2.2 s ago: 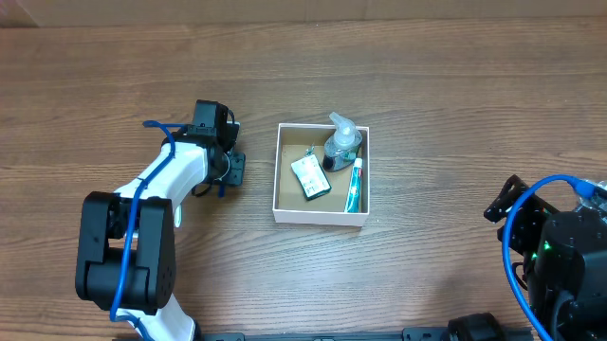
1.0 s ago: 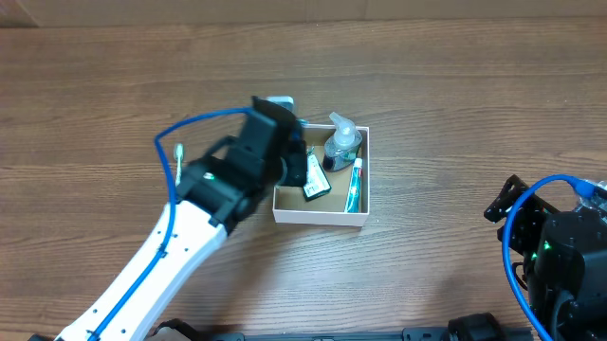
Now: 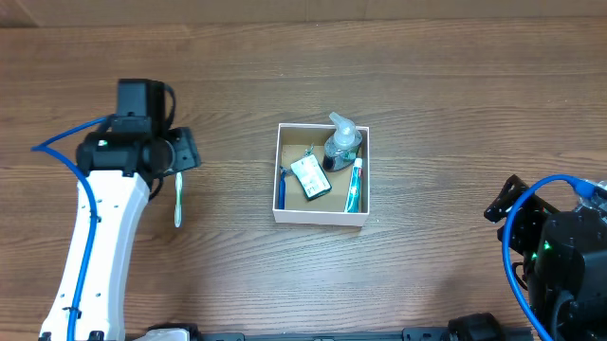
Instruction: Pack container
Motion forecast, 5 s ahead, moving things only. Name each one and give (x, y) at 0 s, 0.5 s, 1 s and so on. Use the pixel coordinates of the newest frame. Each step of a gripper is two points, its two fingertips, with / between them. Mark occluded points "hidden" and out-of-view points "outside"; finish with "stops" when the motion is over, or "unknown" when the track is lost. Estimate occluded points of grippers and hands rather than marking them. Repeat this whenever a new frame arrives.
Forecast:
green toothbrush: (178, 185) (178, 185) (178, 185) (186, 185) (186, 185) (185, 185) (184, 185) (193, 184) stops
robot's left gripper: (153, 158)/(188, 148) (159, 168)/(191, 160) (167, 186)/(197, 179) (184, 186)/(187, 185) (193, 166)/(199, 165) (171, 166)/(203, 157) (175, 173)/(203, 164) (190, 168)/(194, 167) (180, 162)/(196, 156) (190, 191)/(209, 176) (192, 184)/(205, 174)

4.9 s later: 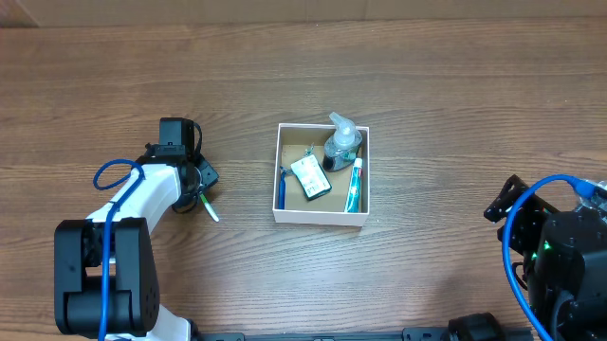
green toothbrush: (195, 185) (197, 182) (197, 182) (197, 182) (197, 179) (208, 166) (267, 151) (305, 166) (305, 174) stops
robot's left gripper: (191, 185)/(205, 174) (193, 178)/(200, 172) (185, 191)/(204, 176) (193, 176)/(198, 171) (195, 178)/(196, 176) (196, 154)/(197, 154) (271, 141)/(272, 141) (298, 149)/(316, 147) (238, 134)/(286, 123) (178, 143)/(225, 121) (177, 145)/(224, 123)

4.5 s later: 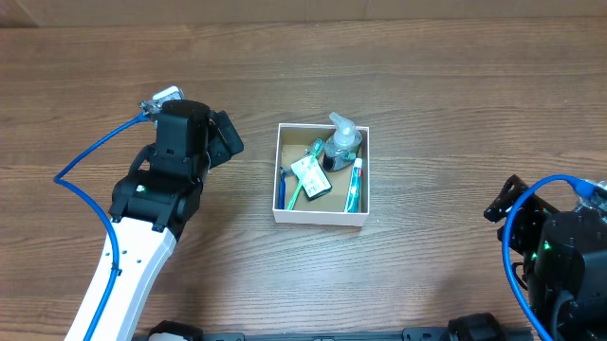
robot's left gripper: (178, 143)/(225, 121) (177, 145)/(224, 123) (176, 145)/(224, 123) (176, 145)/(224, 123) (176, 145)/(224, 123) (176, 145)/(224, 123) (176, 145)/(224, 123) (176, 145)/(224, 123) (155, 145)/(205, 121) (56, 253)/(102, 250) (78, 318)/(125, 300)
robot's right gripper: (510, 182)/(562, 215) (510, 182)/(562, 215) (522, 185)/(573, 220) (526, 186)/(568, 199) (459, 182)/(510, 183) (441, 188)/(489, 189) (436, 191)/(484, 191) stops

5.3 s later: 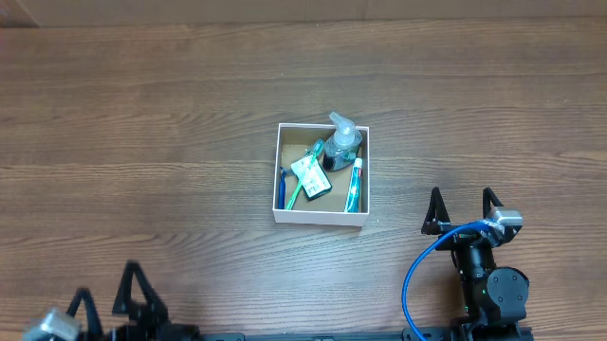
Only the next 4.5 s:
robot's left gripper: (87, 291)/(132, 268) (136, 201)/(193, 199) (161, 202)/(212, 203) stops

